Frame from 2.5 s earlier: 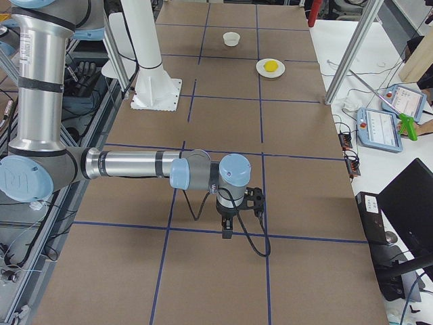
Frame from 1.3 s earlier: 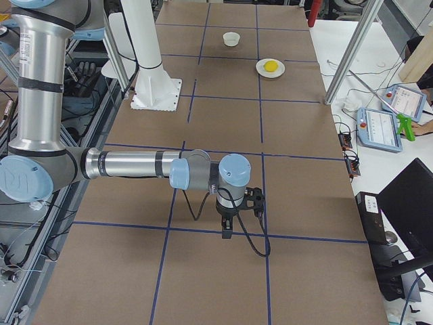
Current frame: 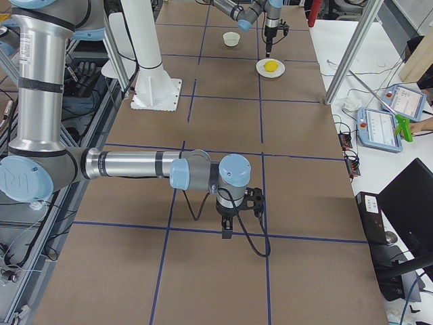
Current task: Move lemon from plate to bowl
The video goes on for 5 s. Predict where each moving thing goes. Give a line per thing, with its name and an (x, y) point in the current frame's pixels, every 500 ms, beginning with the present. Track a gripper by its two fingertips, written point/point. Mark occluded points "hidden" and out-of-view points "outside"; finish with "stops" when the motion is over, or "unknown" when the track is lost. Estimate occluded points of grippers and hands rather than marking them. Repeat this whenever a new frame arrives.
yellow lemon: (271, 66) (271, 66) (271, 66) (271, 66) (271, 66) (271, 55) (258, 45) (244, 34) (236, 31) (234, 34) (232, 37)
right gripper: (268, 57)/(268, 51) (268, 62)/(268, 56) (269, 67)/(269, 61) (270, 70)/(270, 64) (271, 69)/(271, 64) (269, 58)/(269, 53) (257, 48)/(257, 43) (243, 37)/(243, 33) (235, 32)/(235, 28) stops

